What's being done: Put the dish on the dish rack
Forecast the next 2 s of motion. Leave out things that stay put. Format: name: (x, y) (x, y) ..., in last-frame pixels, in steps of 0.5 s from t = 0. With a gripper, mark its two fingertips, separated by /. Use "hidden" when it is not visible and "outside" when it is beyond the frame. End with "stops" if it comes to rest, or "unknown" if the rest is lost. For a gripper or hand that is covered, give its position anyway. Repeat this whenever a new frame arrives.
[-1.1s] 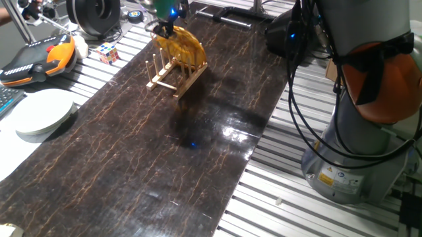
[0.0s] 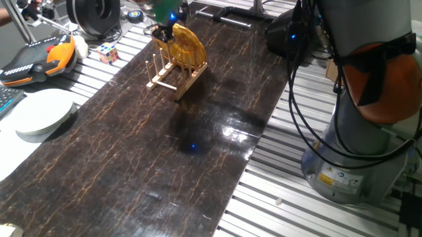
gripper: (175, 38)/(185, 26) (172, 35)/(183, 21) (170, 31)/(182, 17) (176, 21)/(182, 14) (181, 14)/(181, 14)

